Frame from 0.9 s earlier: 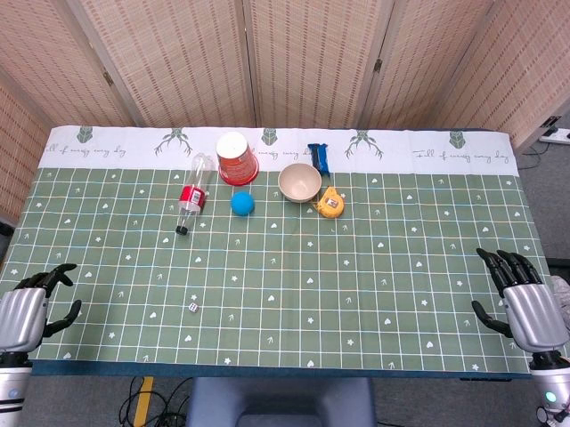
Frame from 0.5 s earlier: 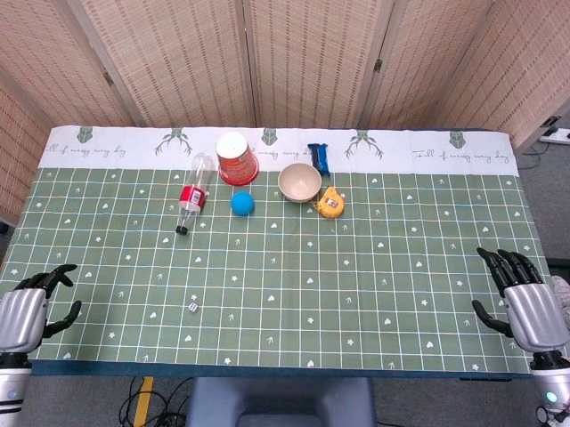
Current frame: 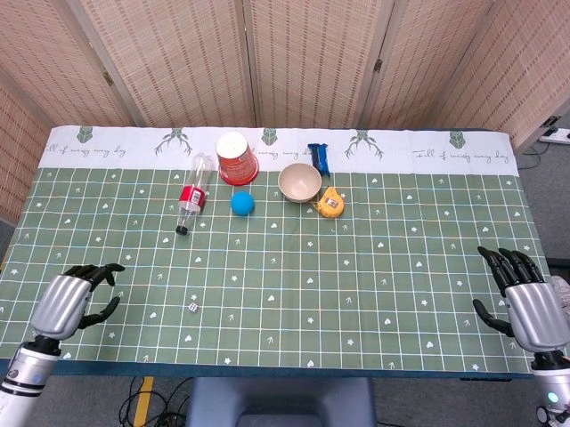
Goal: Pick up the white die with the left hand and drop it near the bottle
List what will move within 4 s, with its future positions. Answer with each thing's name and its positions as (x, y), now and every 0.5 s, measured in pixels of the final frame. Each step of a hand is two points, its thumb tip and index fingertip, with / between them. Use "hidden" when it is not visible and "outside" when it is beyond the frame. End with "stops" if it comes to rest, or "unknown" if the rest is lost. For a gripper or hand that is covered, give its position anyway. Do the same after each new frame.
white die: (193, 307) (193, 307) (193, 307) (193, 307) (193, 306) (193, 304) (202, 270) (204, 246) (197, 236)
left robot hand: (118, 298)/(124, 269) (173, 304)/(184, 285) (193, 313)/(202, 299) (194, 311)/(200, 300) (192, 311)/(197, 301) (194, 310)/(197, 300) (202, 275)/(205, 264) (188, 257)/(181, 207) (129, 270)/(118, 216)

